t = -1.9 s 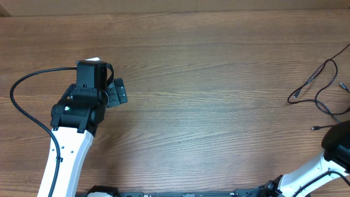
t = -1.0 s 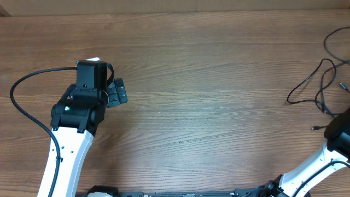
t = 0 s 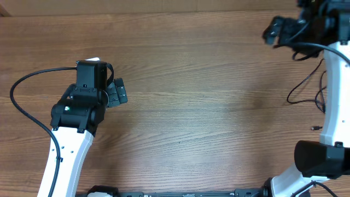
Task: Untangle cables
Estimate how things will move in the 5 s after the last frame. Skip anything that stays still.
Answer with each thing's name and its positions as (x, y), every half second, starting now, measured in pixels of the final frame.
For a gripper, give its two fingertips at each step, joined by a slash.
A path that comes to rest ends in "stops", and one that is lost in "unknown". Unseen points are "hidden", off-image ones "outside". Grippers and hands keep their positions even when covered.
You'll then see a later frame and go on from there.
robot's left gripper: (87, 94)/(118, 87) (87, 94)/(118, 87) (87, 94)/(118, 87) (87, 95)/(118, 89) (87, 96)/(117, 88) (99, 91)/(126, 88) (93, 97)/(121, 98) (90, 103)/(117, 101) (92, 118)/(117, 111) (90, 118)/(117, 112) (87, 117)/(116, 113)
robot's right gripper: (263, 38)/(293, 47) (258, 45)/(288, 53) stops

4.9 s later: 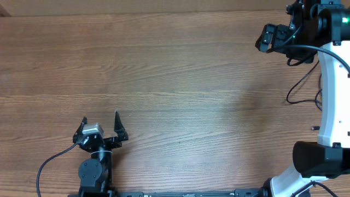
robot's right gripper: (258, 45)/(288, 53) (258, 45)/(288, 53) (258, 45)/(288, 53) (258, 45)/(288, 53) (258, 45)/(288, 53) (255, 24)/(287, 29) (236, 62)/(262, 60) (238, 88)/(262, 80) (236, 103)/(260, 93) (235, 108)/(258, 99) (237, 115)/(261, 109)

